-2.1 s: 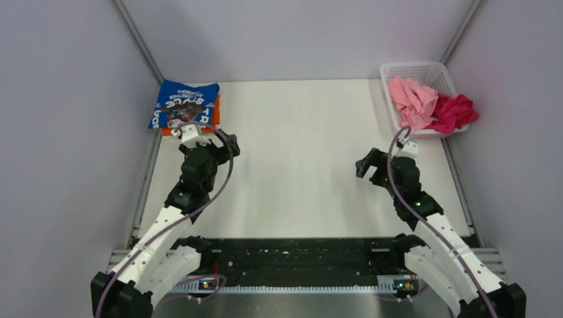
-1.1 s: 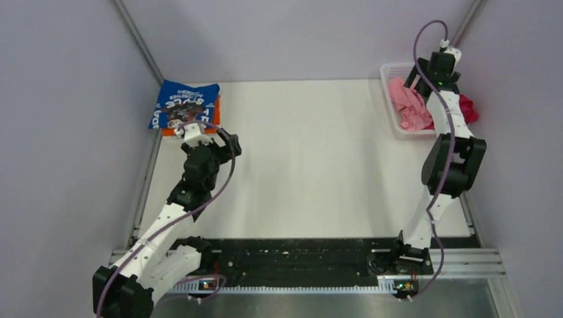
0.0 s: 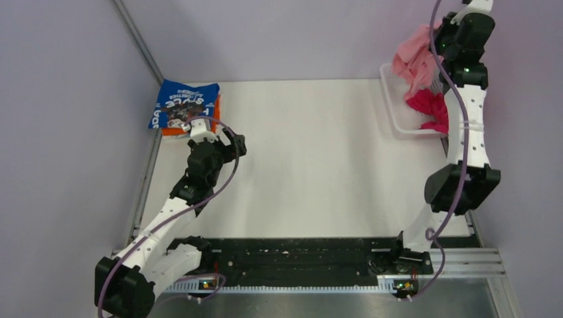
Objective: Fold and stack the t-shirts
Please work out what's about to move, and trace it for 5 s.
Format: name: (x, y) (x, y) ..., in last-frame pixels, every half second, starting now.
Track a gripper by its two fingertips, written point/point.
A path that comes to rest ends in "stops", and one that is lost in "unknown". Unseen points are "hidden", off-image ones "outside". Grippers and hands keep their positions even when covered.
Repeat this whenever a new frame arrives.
pink t-shirt: (417, 59) (336, 83) (323, 155) (323, 154) (323, 154) (323, 154) (317, 150) (322, 134) (315, 151) (316, 159) (314, 158)
robot's left gripper: (220, 144)/(242, 136) (218, 146)/(239, 138) (227, 150)/(248, 142) (258, 151)/(277, 144) (276, 150)/(291, 145) (291, 146)/(291, 146) (271, 122)/(271, 122) (215, 97)/(215, 97) (203, 98)/(203, 98) (232, 142)/(232, 142) (233, 146)/(233, 146)
robot's right gripper: (431, 34)/(434, 34) (357, 44)/(358, 44) (349, 129)/(372, 137) (355, 151)/(378, 161) (354, 157)/(373, 166) (350, 167)/(358, 170) (359, 144)/(359, 144) (386, 104)/(386, 104) (382, 103)/(382, 103) (332, 120)/(340, 120) (341, 137)/(366, 139)

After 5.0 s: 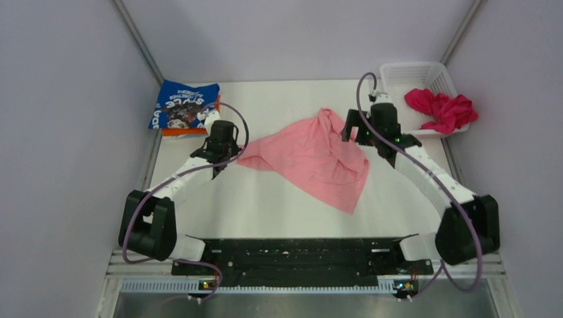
pink t-shirt: (314, 158) (314, 158) (314, 158) (311, 156) (298, 144) (298, 145) (282, 184) (297, 178) (294, 185) stops
robot's left gripper: (232, 146)/(232, 146) (234, 147)/(234, 147) (233, 146)/(233, 146) (231, 145)/(231, 145) (212, 99)/(212, 99) (145, 87)/(145, 87) (145, 85)/(145, 85) (234, 85)/(234, 85) (240, 106)/(261, 102) (260, 120)/(278, 112) (265, 126)/(278, 119)
robot's right gripper: (342, 132)/(367, 135) (336, 211)/(362, 211) (341, 211)/(352, 211) (351, 200)/(351, 200) (391, 123)/(392, 124) (432, 104)/(432, 104) (430, 108)/(431, 107) (388, 114)/(389, 114) (359, 116)/(383, 119) (340, 145)/(361, 151) (340, 147)/(361, 153)

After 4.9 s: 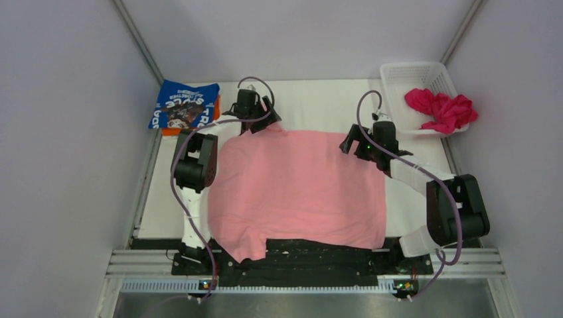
pink t-shirt: (294, 185) (294, 185) (294, 185) (294, 185) (295, 185) (295, 184) (294, 182) (293, 164) (296, 148) stops
robot's left gripper: (265, 126)/(280, 119) (265, 127)/(274, 122) (273, 124)/(273, 124) (280, 118)/(280, 118) (287, 113)/(304, 105) (252, 127)/(275, 121) (248, 151)/(269, 146) (247, 131)/(267, 124) (249, 119)/(268, 110) (250, 126)/(270, 118) (236, 191)/(258, 182)
robot's right gripper: (340, 146)/(361, 152) (341, 149)/(362, 156) (341, 150)/(362, 156) (340, 150)/(362, 156) (341, 150)/(362, 156) (344, 151)/(366, 158) (340, 156)/(362, 161) (335, 136)/(357, 140) (338, 117)/(359, 121) (346, 118)/(369, 122) (362, 145)/(385, 154)

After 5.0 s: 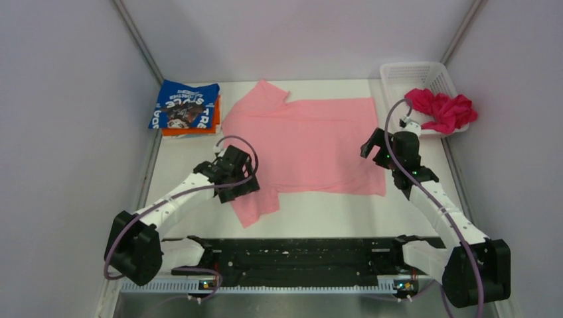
robot's left gripper: (234, 198)/(256, 189) (234, 226)/(247, 221) (240, 226)/(248, 223) (244, 224)/(244, 224) (238, 234)/(238, 234) (238, 233)/(238, 233) (238, 234)/(238, 234) (238, 234)/(238, 234) (239, 238)/(239, 238) (250, 211)/(250, 211) (243, 158)/(243, 158)
robot's right gripper: (363, 146)/(386, 156) (367, 151)/(389, 163) (367, 155)/(389, 166) (369, 165)/(390, 178) (377, 188)/(396, 202) (381, 199)/(388, 204) (378, 195)/(386, 201) (378, 192)/(384, 197) (382, 198)/(383, 199) (379, 194)/(379, 194) (378, 168)/(378, 168)

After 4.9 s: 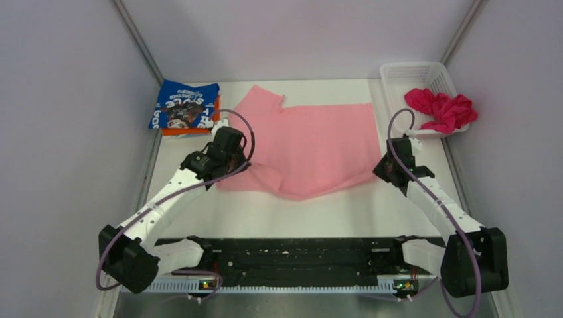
pink t-shirt: (298, 148) (299, 143) (299, 140) (299, 140) (299, 140) (296, 157) (291, 176) (291, 185) stops
robot's left gripper: (245, 163)/(245, 163) (235, 141)/(235, 141) (236, 132)/(236, 132) (227, 132)/(248, 122) (241, 155)/(261, 145) (241, 174)/(260, 163) (236, 204)/(257, 192) (231, 217)/(251, 203) (228, 207)/(249, 195) (227, 139)/(249, 128) (231, 123)/(246, 118)
robot's right gripper: (378, 170)/(378, 170) (379, 155)/(379, 156) (377, 149)/(377, 149) (364, 135)/(386, 147) (335, 151)/(357, 157) (339, 166)/(360, 174) (343, 191)/(364, 202) (345, 197)/(365, 209) (348, 193)/(369, 204) (347, 152)/(370, 161) (347, 157)/(370, 165)

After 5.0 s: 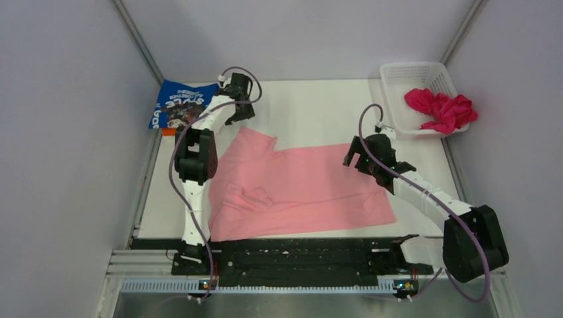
pink t-shirt: (294, 189) (294, 189) (294, 189) (294, 190) (294, 190) (294, 190) (295, 190) (296, 192) (300, 199) stops
robot's left gripper: (231, 123)/(247, 118) (236, 127)/(245, 125) (241, 128)/(244, 128) (245, 130)/(245, 130) (247, 133)/(247, 133) (247, 140)/(247, 140) (246, 141)/(246, 141) (240, 151)/(240, 151) (235, 174)/(235, 174) (226, 184)/(226, 184) (234, 212)/(235, 212)
robot's right gripper: (347, 157)/(370, 165) (347, 158)/(370, 166) (346, 158)/(369, 166) (352, 140)/(375, 149) (361, 137)/(379, 143) (365, 141)/(375, 144) (370, 142)/(371, 142) (372, 144)/(373, 144) (377, 147)/(378, 148) (381, 152)/(382, 153) (383, 171)/(386, 172)

